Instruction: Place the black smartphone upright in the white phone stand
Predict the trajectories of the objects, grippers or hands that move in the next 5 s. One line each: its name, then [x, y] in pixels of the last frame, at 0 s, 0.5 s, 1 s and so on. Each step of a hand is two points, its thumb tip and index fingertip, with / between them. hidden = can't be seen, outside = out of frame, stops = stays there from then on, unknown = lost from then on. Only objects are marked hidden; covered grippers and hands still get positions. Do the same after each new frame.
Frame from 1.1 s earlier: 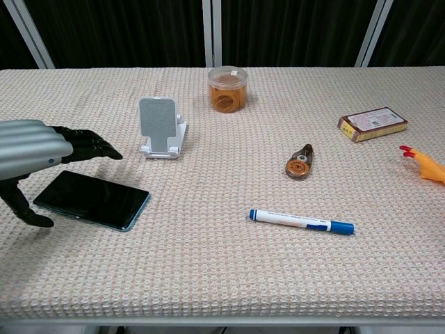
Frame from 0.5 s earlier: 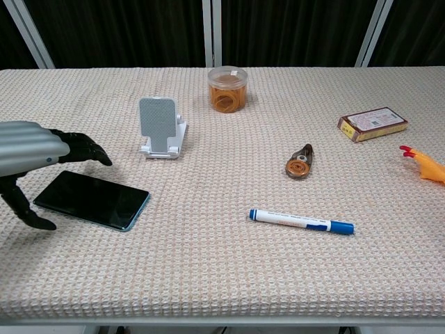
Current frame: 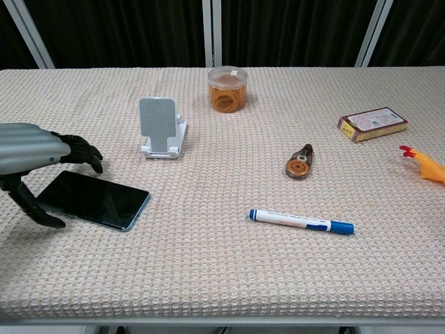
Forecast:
black smartphone: [92, 200] [92, 200] [92, 200] [91, 197] [91, 195] [82, 173] [89, 126] [109, 70] [137, 76] [152, 93] [156, 97]
five-fingered robot hand: [64, 225]/[100, 172] [67, 222]/[97, 175] [56, 216]/[97, 177] [53, 208]/[98, 171] [54, 208]/[98, 169] [43, 185]/[90, 145] [50, 128]/[100, 98] [73, 55]/[125, 44] [107, 62]/[157, 60] [128, 81]/[176, 84] [133, 85]/[181, 89]

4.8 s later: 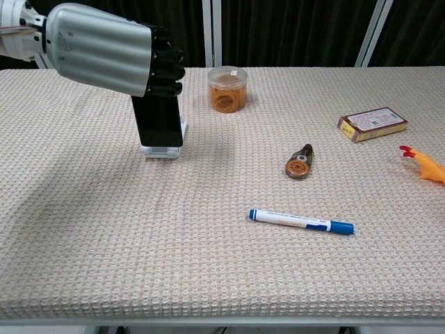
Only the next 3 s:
five-fingered robot hand: [132, 85]/[180, 88] [133, 86]/[181, 90] [133, 91]/[181, 94] [133, 92]/[184, 98] [125, 83]/[184, 94] [113, 72]/[175, 83] outside

